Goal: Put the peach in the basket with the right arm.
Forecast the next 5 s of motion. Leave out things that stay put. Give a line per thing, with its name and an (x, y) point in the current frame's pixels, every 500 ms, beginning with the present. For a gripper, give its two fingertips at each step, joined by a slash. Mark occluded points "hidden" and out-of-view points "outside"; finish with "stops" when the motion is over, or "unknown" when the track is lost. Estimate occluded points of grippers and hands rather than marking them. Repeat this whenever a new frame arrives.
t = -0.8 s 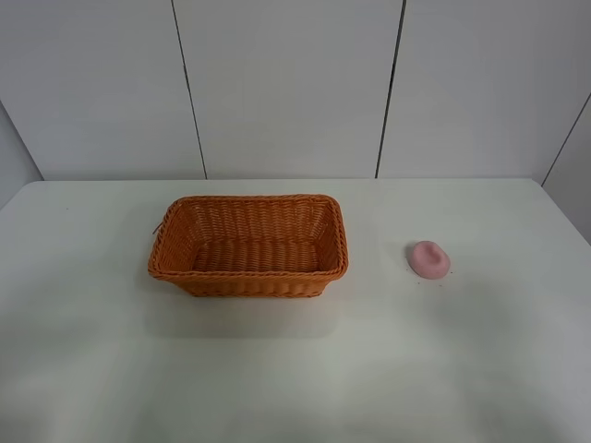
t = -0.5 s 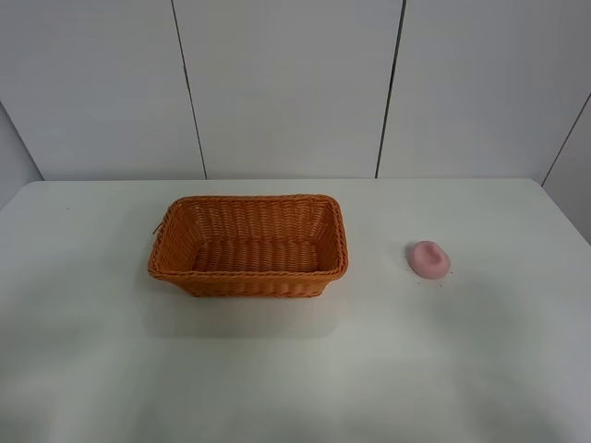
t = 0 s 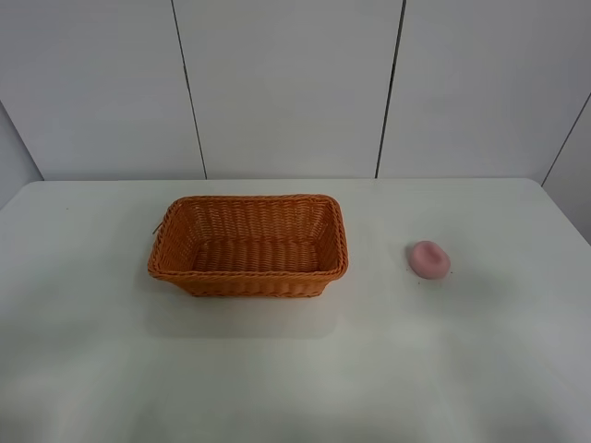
pink peach: (429, 259) (429, 259) (429, 259) (429, 259) (429, 259) (430, 260) (431, 247) (438, 186) (416, 163) (329, 191) (261, 216)
black robot gripper: outside (493, 252)/(573, 249) (443, 234)/(505, 232) (419, 227)/(476, 223) (407, 245)/(461, 240) (409, 266)/(448, 259) (423, 254)/(438, 245) (433, 193)/(444, 184) (412, 171)/(424, 162) (324, 197)/(334, 188) (254, 212)/(268, 202)

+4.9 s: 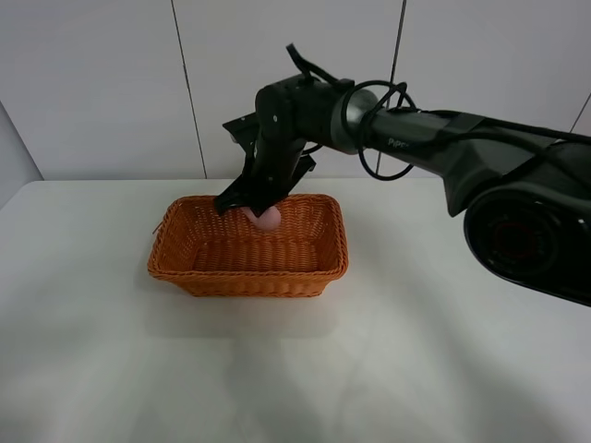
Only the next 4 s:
pink peach: (262, 212) (257, 229) (252, 245) stops
black robot gripper: (257, 217)/(266, 209) (244, 197)/(273, 182) (231, 177)/(280, 155) (277, 162)/(331, 144) (341, 149)/(396, 137) (405, 136)/(460, 130) outside outside outside

